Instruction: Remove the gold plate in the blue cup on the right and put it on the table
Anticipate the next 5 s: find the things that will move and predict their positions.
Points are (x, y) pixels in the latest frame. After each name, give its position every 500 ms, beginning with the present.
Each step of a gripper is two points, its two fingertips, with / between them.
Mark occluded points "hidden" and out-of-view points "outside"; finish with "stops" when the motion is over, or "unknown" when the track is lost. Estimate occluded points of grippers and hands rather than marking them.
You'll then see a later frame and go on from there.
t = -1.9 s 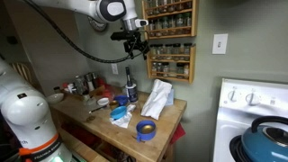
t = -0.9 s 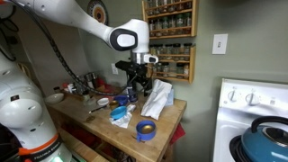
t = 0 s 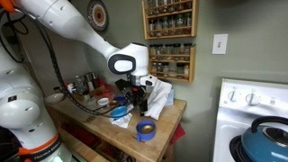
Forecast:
gripper: (142, 115)/(135, 107) (147, 124)/(141, 115) (148, 123)/(141, 114) (146, 125)/(143, 119) (148, 132)/(146, 129) (150, 135)/(148, 132) (149, 135)/(148, 133) (150, 136)/(148, 134) (150, 135)/(150, 135) (149, 131)/(149, 131) (151, 128)/(150, 128)

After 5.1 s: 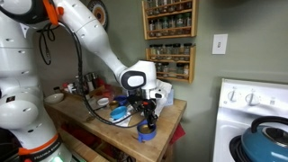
small gold plate: (146, 129) (146, 129) (146, 129) (146, 129) (147, 130) (147, 129) (148, 128) (148, 125) (147, 122) (148, 120) (150, 121)
dark blue cup with handle: (146, 131) (146, 131) (146, 131) (147, 131) (147, 131) (148, 130) (148, 129) (148, 127) (148, 126) stops
gripper: (151, 128)/(150, 127) (152, 128)/(146, 122) (149, 129)/(144, 123) (151, 132)/(147, 126) (152, 133)/(149, 128) (154, 135)/(149, 128) (154, 131)/(151, 128) (153, 129)/(153, 129) (153, 125)/(153, 125) (152, 120)/(152, 120) (155, 121)/(154, 121)

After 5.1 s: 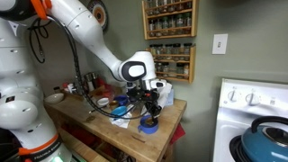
small gold plate: (150, 121) (148, 118) (147, 116) (146, 114) (147, 115) (149, 116) (148, 116) (147, 115) (148, 114) (149, 115) (151, 116)
gripper: (155, 121)/(155, 121) (155, 116)/(155, 116) (152, 113)/(152, 113) (152, 112)/(152, 112) (152, 112)/(152, 112) (154, 111)/(154, 111) (152, 112)/(152, 112) (151, 109)/(151, 109) (152, 107)/(152, 108) (154, 108)/(154, 108) (156, 111)/(155, 111)

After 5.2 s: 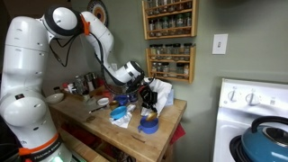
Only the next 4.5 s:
small gold plate: (152, 116) (152, 121) (148, 124) (133, 116) (120, 115) (117, 119) (121, 120) (123, 120) (126, 119) (126, 121)
gripper: (156, 111)/(156, 111) (158, 118)/(158, 118) (154, 124)/(154, 124) (139, 118)/(138, 118) (126, 117)/(126, 117) (123, 122)/(123, 122) (127, 121)/(127, 121) (129, 121)/(129, 121) (133, 123)/(131, 122) (140, 123)/(131, 120)

